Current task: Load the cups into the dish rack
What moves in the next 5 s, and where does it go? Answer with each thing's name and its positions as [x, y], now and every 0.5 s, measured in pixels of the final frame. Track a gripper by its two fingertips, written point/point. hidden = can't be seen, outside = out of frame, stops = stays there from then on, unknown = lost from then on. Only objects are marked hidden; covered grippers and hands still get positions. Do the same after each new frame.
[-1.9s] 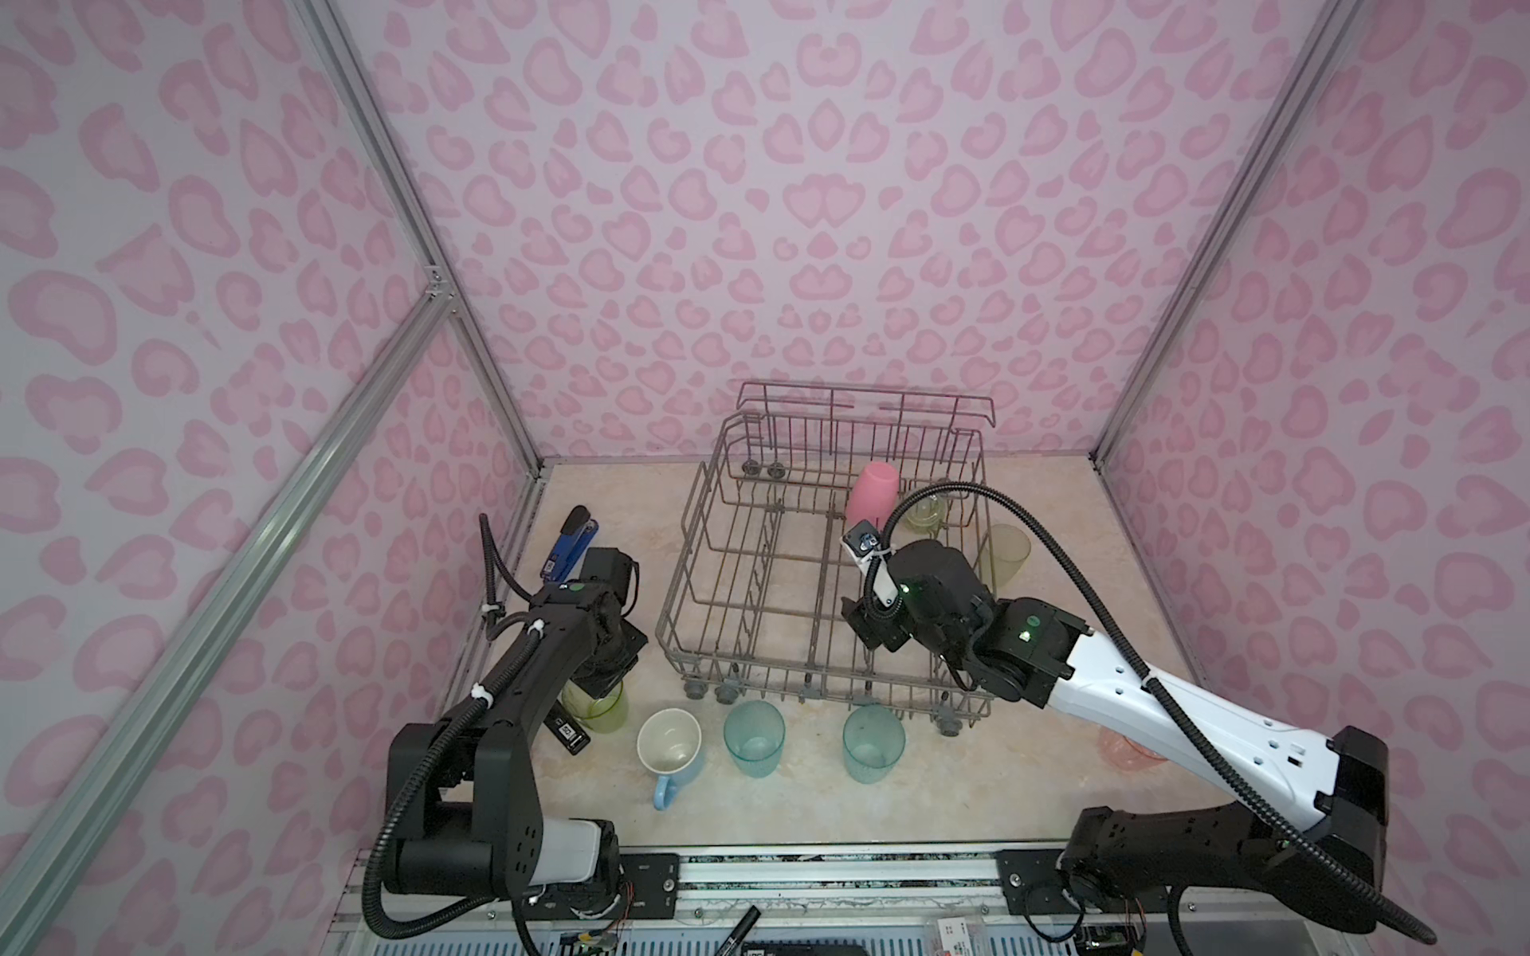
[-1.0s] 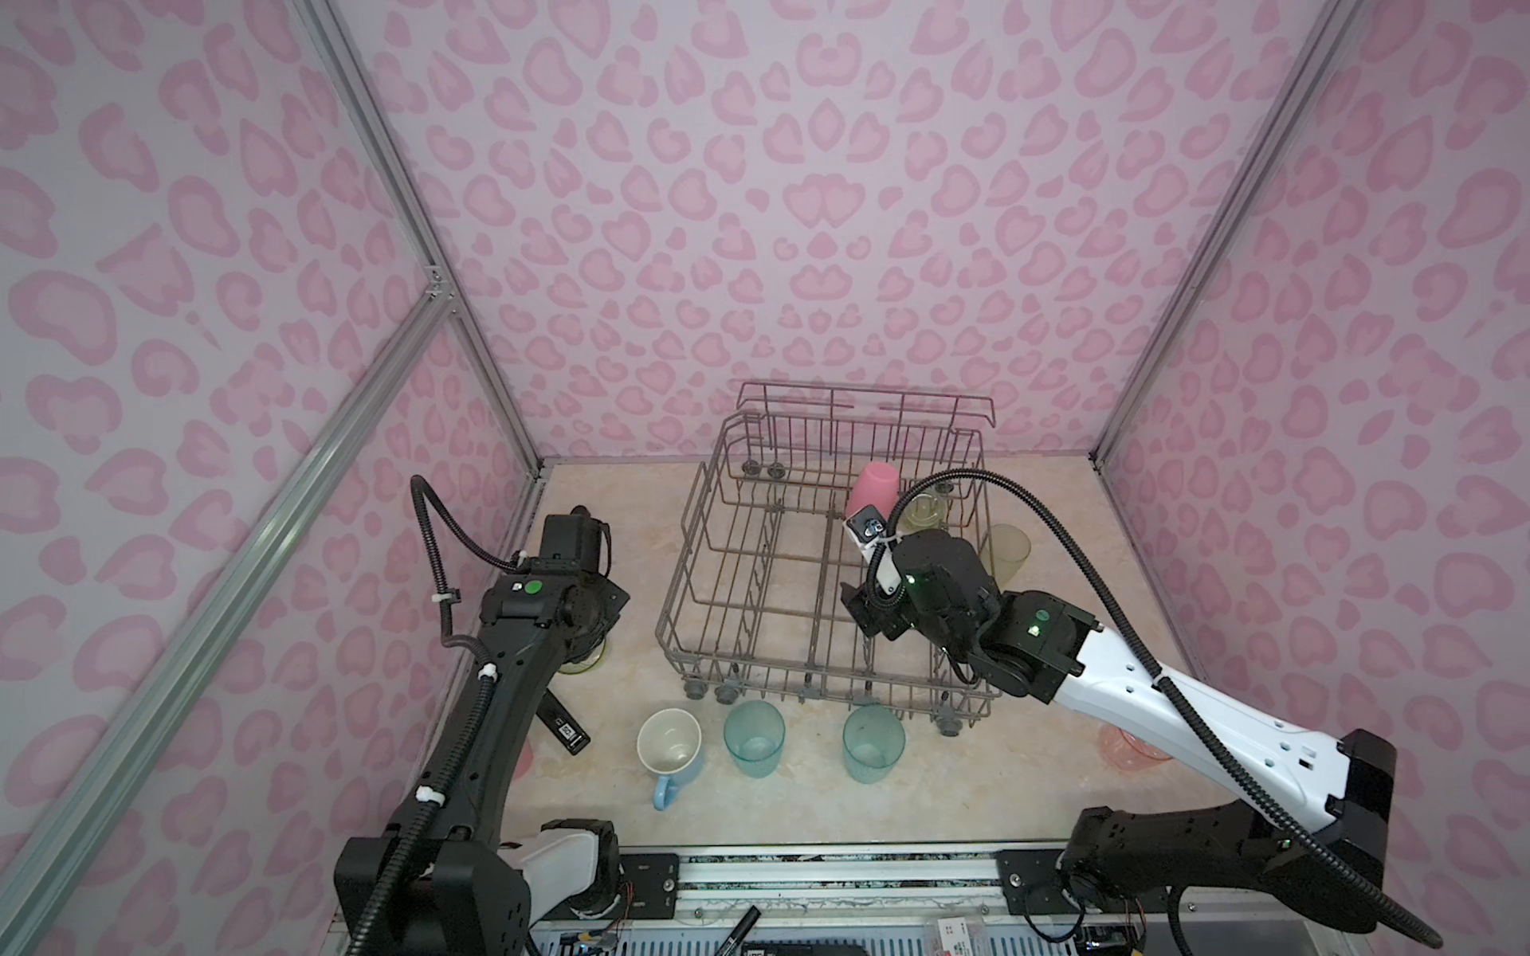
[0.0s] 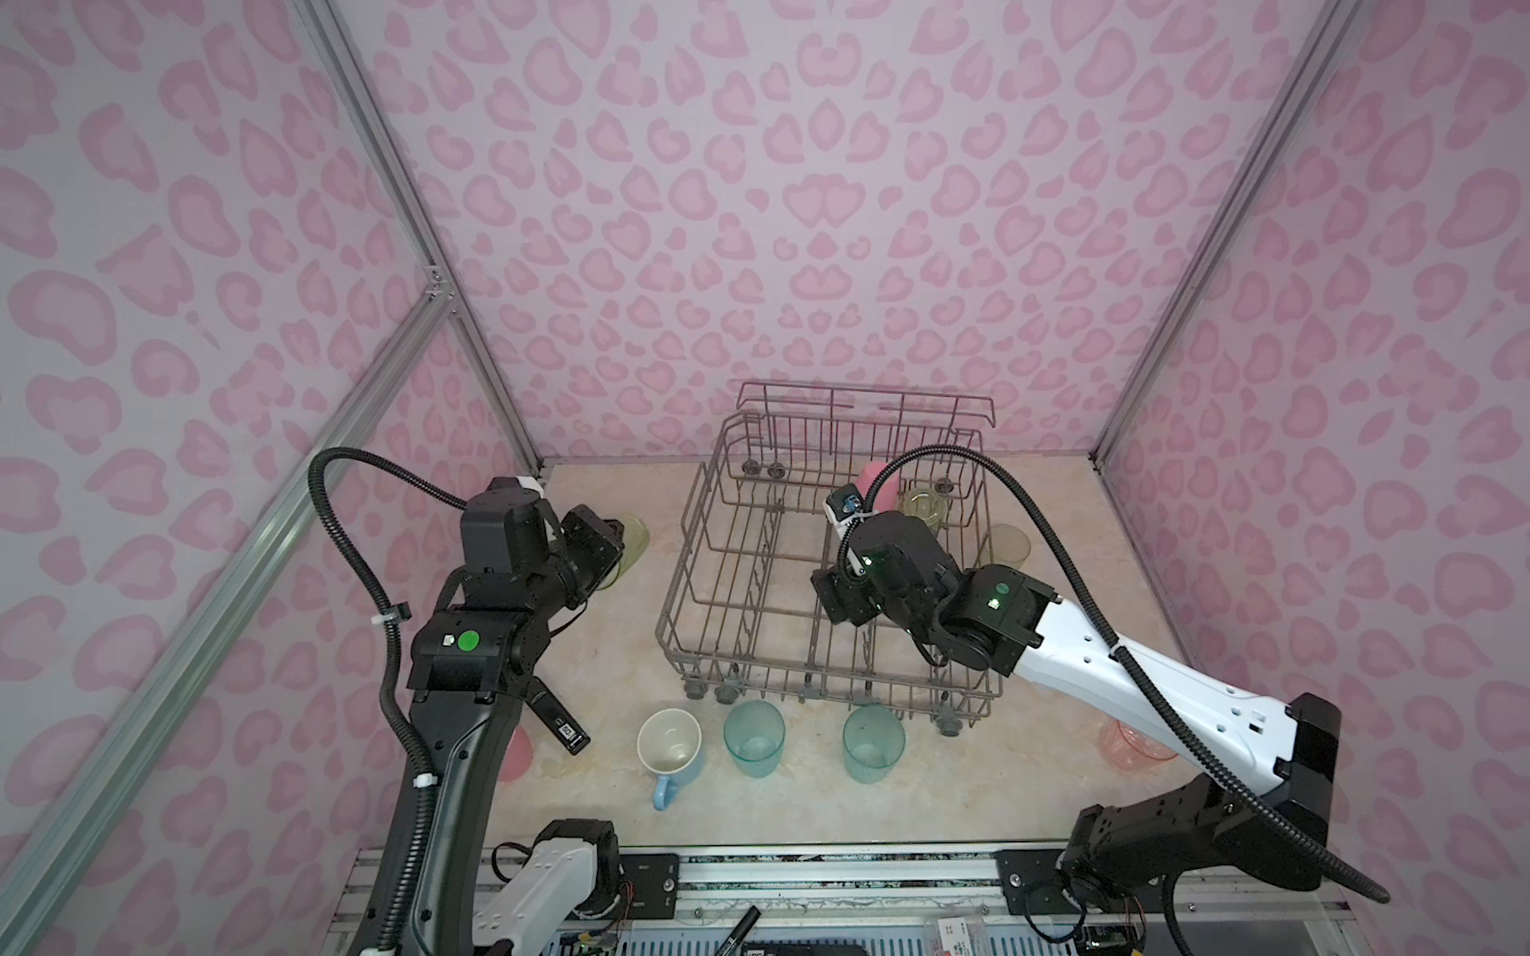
translucent green cup: [617, 550] [706, 506] [787, 492] [834, 490] [865, 495] [884, 508] [904, 521] hidden hidden hidden hidden
robot's left gripper: [619, 528]/[621, 524] [713, 483]/[716, 480] [789, 486]/[791, 485] [838, 490]/[840, 490] [875, 496]/[878, 496] [881, 495]/[895, 495] [821, 506]/[872, 506] [713, 529]/[776, 524] [691, 556]/[757, 555] [708, 568]/[771, 572] [721, 575]/[781, 583]
robot's right gripper: [818, 574]/[874, 540] [829, 513]/[882, 517] [858, 454]/[872, 495] [873, 449]/[879, 497] [872, 459]/[874, 506] [886, 467]/[885, 506] [912, 477]/[925, 511] [911, 495]/[948, 514] [908, 501]/[952, 511] [919, 515]/[963, 526] [928, 526]/[969, 540]

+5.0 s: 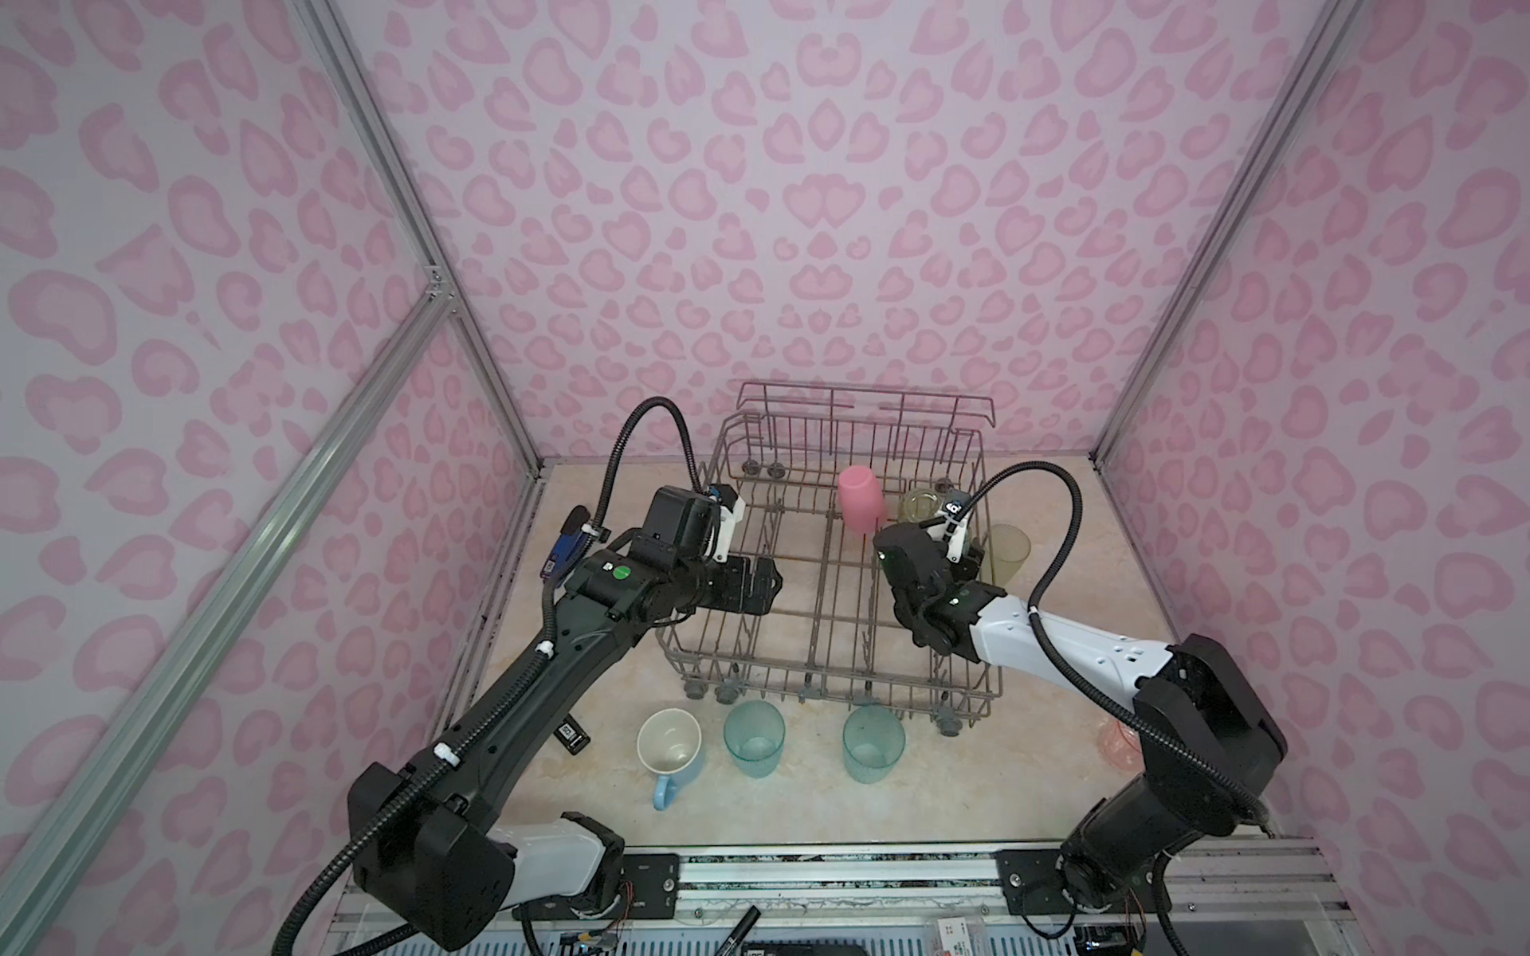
robot's left gripper: [721, 575]/[781, 583] [725, 572]/[784, 583] [730, 575]/[788, 586] [731, 574]/[789, 585] [724, 573]/[783, 584] [689, 587]/[753, 591] [591, 630]/[662, 610] [512, 705]/[571, 652] [490, 741]/[537, 680] [488, 732]/[520, 688] [498, 729]/[517, 702]
robot's right gripper: [928, 526]/[969, 540] [930, 513]/[969, 529] [927, 536]/[966, 551] [919, 547]/[959, 559] [913, 525]/[967, 542] [901, 526]/[958, 530] [863, 577]/[918, 561] [855, 595]/[910, 568] [868, 590]/[924, 564] stops

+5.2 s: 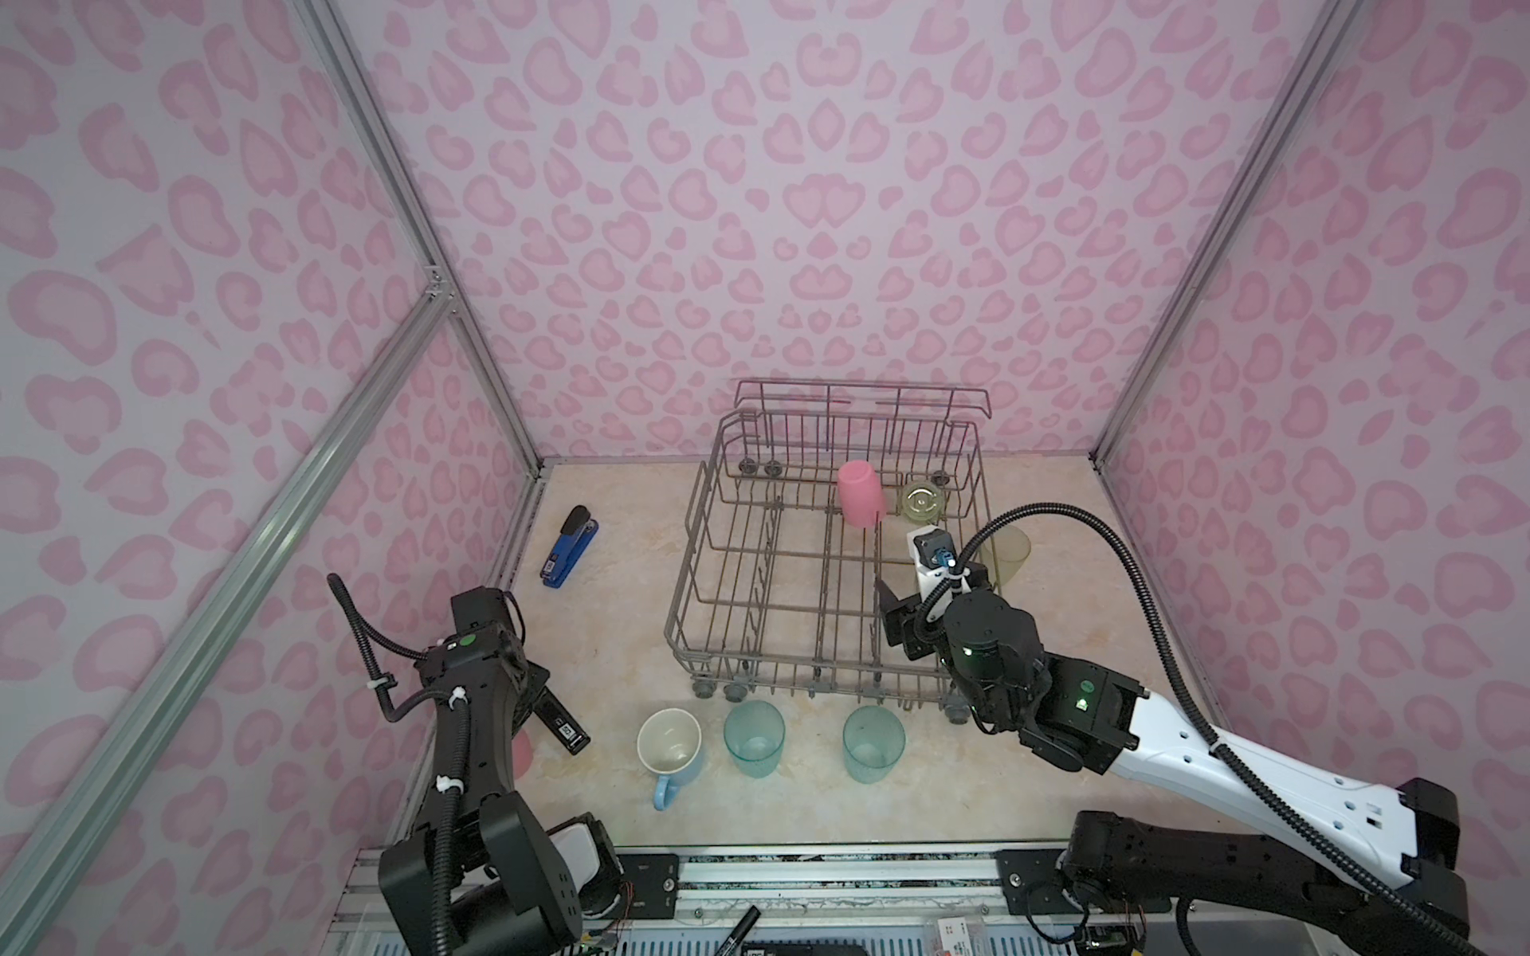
pink plastic cup: [509, 753] [504, 750] hidden hidden hidden hidden [752, 516] [798, 501] [834, 488] [850, 480] [870, 490]
robot's left gripper: [502, 727]/[516, 708] [501, 720]/[505, 716] [485, 707]/[488, 704] [508, 640]/[512, 636] [584, 570]/[588, 567] [684, 523]/[688, 522] [759, 512]/[762, 512] [805, 503]/[807, 503] [835, 489]/[838, 490] [849, 484]/[852, 484] [817, 488]/[853, 487]
robot's right gripper: [879, 581]/[937, 558] [899, 574]/[958, 555] [915, 562]/[973, 549] [913, 561]/[969, 550] [900, 558]/[953, 553] [865, 543]/[908, 549] [833, 496]/[863, 526] [839, 456]/[843, 503] [858, 440]/[852, 488] [872, 441]/[867, 479] [892, 444]/[893, 480]

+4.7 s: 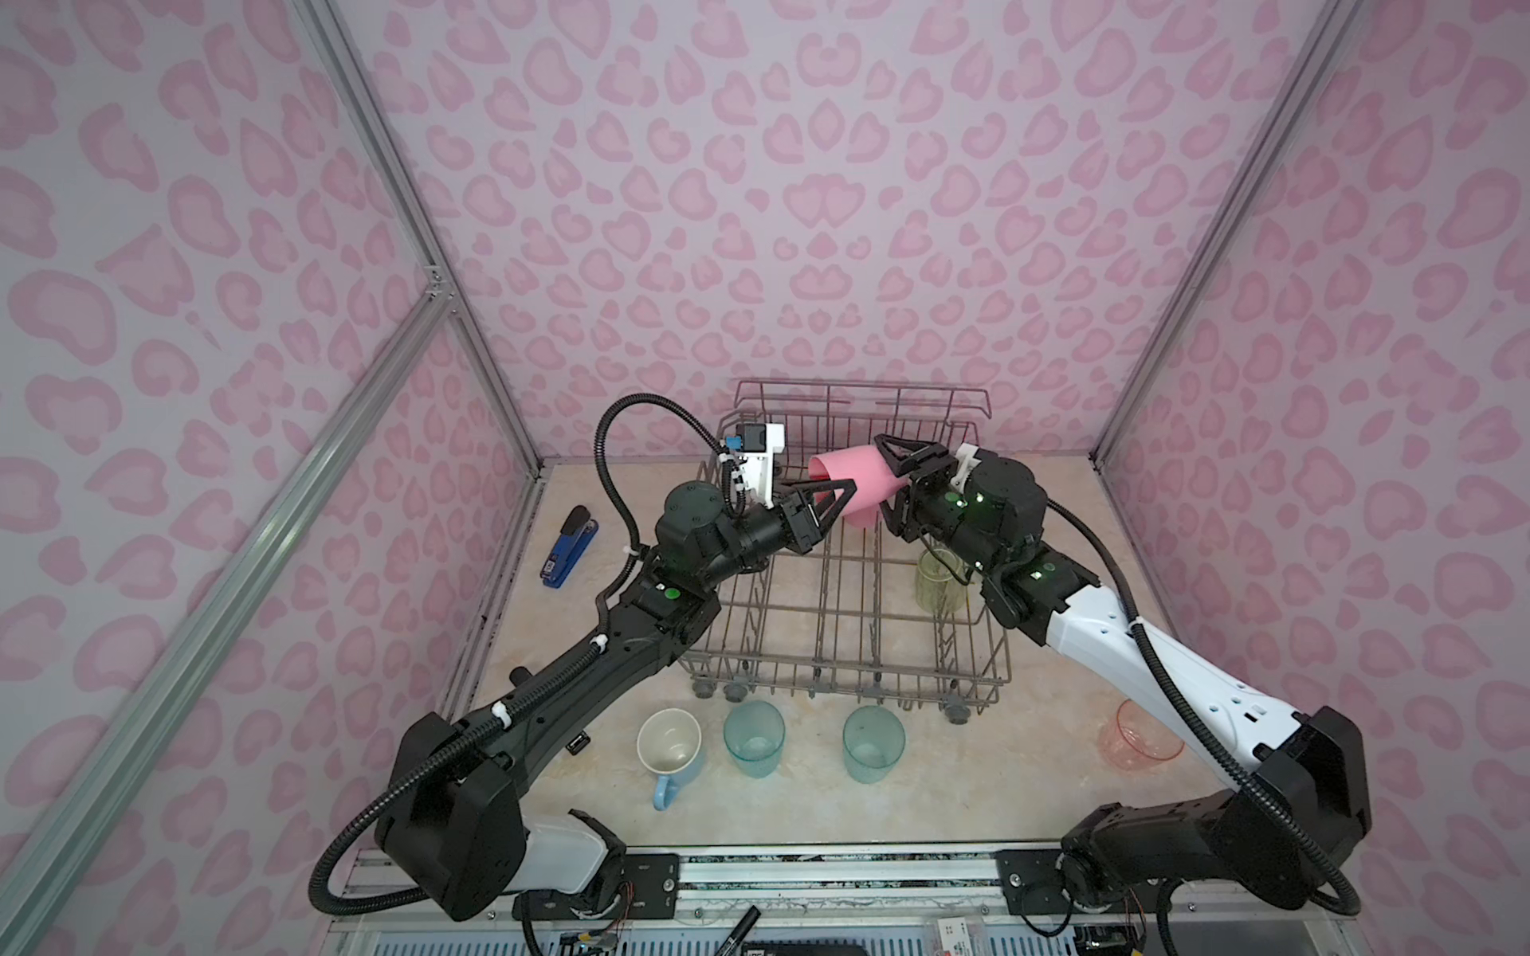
pink plastic cup: [853, 478] [880, 498] [896, 531] [896, 557] hidden [873, 545] stops
robot's left gripper: [844, 484]/[855, 486] [800, 493]/[849, 490] [752, 528]/[812, 537] [740, 561]/[800, 580] [729, 551]/[792, 570] [700, 540]/[764, 550] [691, 538]/[755, 545] [686, 535]/[749, 541] [654, 531]/[720, 532] [620, 541]/[683, 532] [604, 672]/[654, 657]
robot's right gripper: [878, 440]/[874, 477] [903, 454]/[914, 486] [901, 489]/[940, 504] [880, 502]/[922, 506] [861, 491]/[902, 494] [852, 502]/[891, 504] [852, 517]/[889, 518] [848, 527]/[902, 530] [848, 499]/[908, 503] [906, 566]/[964, 561] [911, 600]/[966, 593]

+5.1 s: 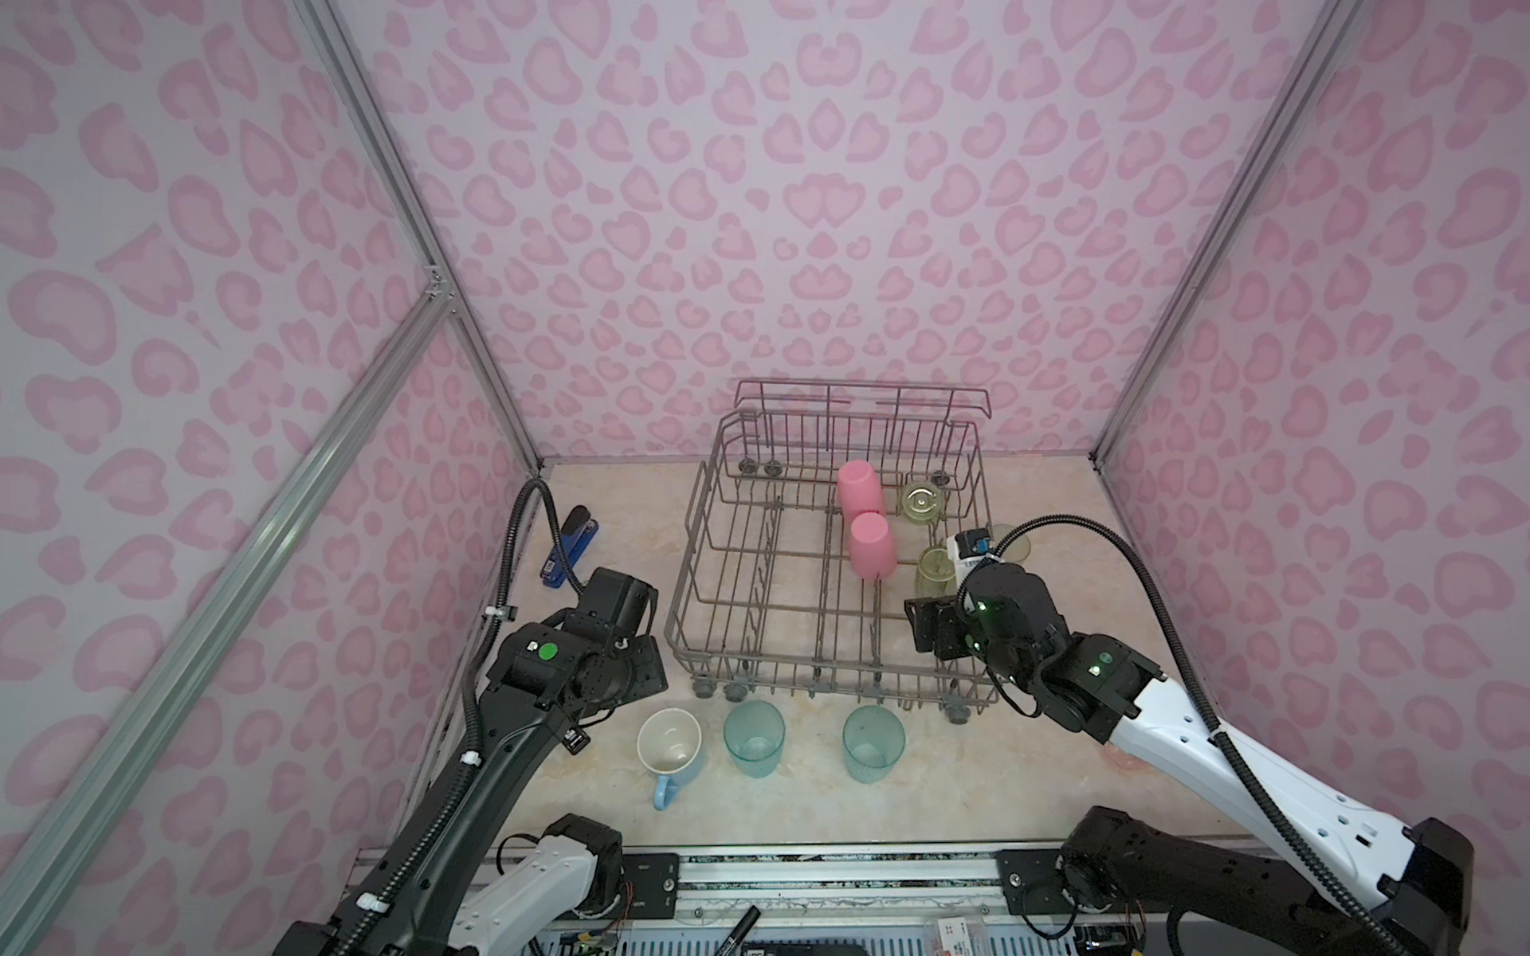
light blue mug: [672, 753] [672, 753] [675, 751] [678, 748] [680, 740] [682, 739] [676, 738] [657, 736] [638, 734] [691, 635] [743, 535]
robot's left gripper: [608, 686]/[654, 670] [626, 737]/[663, 721] [634, 740]/[657, 730] [642, 742]/[654, 737] [647, 744]/[653, 741] [646, 743]/[664, 735] [653, 743]/[659, 740] [646, 730]/[651, 727] [604, 735]/[610, 733] [603, 645]/[609, 643] [708, 538]/[713, 536]
robot's right gripper: [907, 605]/[961, 596] [888, 618]/[937, 607] [887, 618]/[935, 606] [890, 617]/[939, 605] [884, 620]/[932, 609] [883, 619]/[931, 607] [883, 620]/[932, 609] [884, 621]/[932, 610] [866, 615]/[914, 603] [842, 578]/[890, 568] [840, 516]/[880, 526]

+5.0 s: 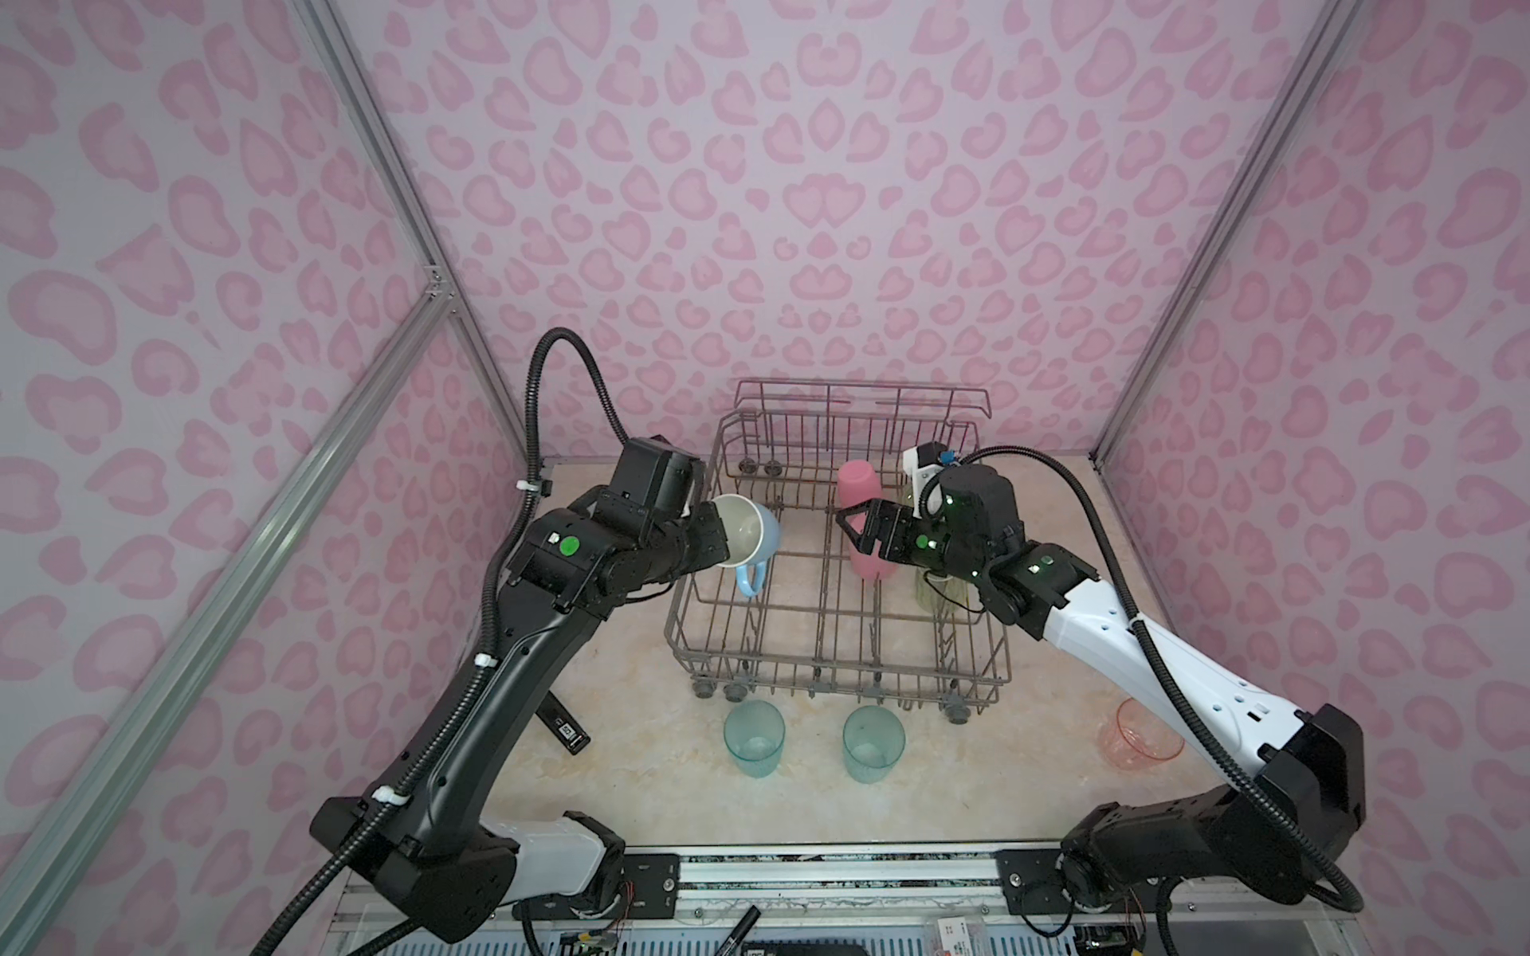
light blue mug: [743, 535] [794, 473] [796, 454] [805, 452] [810, 462] [810, 455] [808, 450] [812, 455] [815, 454] [813, 449] [827, 452]
robot's left gripper: [708, 538]/[713, 536] [765, 482]/[768, 479] [775, 471]/[777, 467] [786, 472]/[788, 468] [793, 482]/[794, 478] [797, 477]/[798, 473] [795, 473]/[797, 469] [796, 476]/[798, 472] [799, 477]/[801, 473] [798, 476]/[802, 470] [802, 493]/[814, 475]
robot's right gripper: [840, 516]/[880, 526] [853, 477]/[873, 507] [863, 461]/[865, 494] [846, 462]/[840, 492] [826, 473]/[822, 490] [824, 474]/[821, 481] [822, 473]/[820, 478] [830, 470]/[826, 488] [838, 474]/[837, 479] [836, 470]/[835, 474] [850, 471]/[850, 475]

